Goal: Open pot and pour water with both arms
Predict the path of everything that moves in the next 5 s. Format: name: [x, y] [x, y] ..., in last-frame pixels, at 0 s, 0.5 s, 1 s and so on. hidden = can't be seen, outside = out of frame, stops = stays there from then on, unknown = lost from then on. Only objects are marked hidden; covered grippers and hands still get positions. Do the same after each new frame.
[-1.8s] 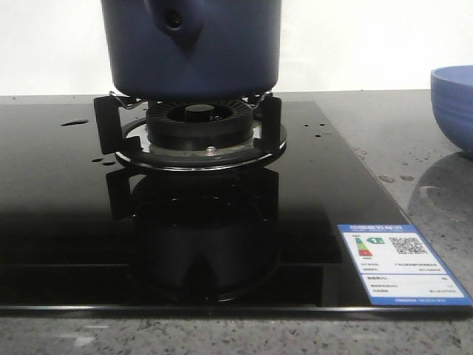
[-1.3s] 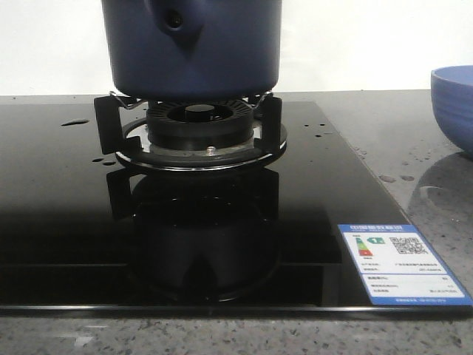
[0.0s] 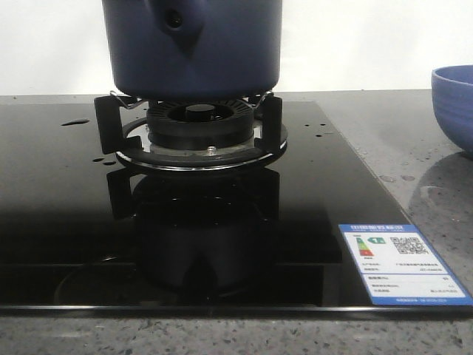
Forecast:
light blue bowl: [457, 108] [450, 100] [431, 68] [393, 0] hidden hidden hidden hidden hidden hidden hidden

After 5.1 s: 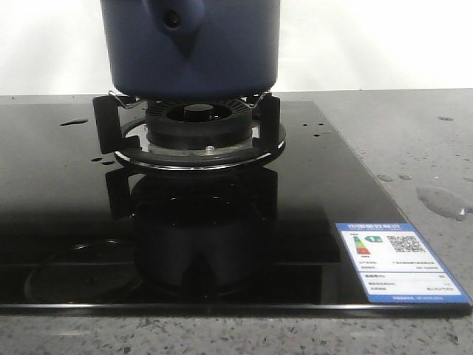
light blue bowl: hidden hidden hidden [451, 85] [449, 102] [450, 109] stops

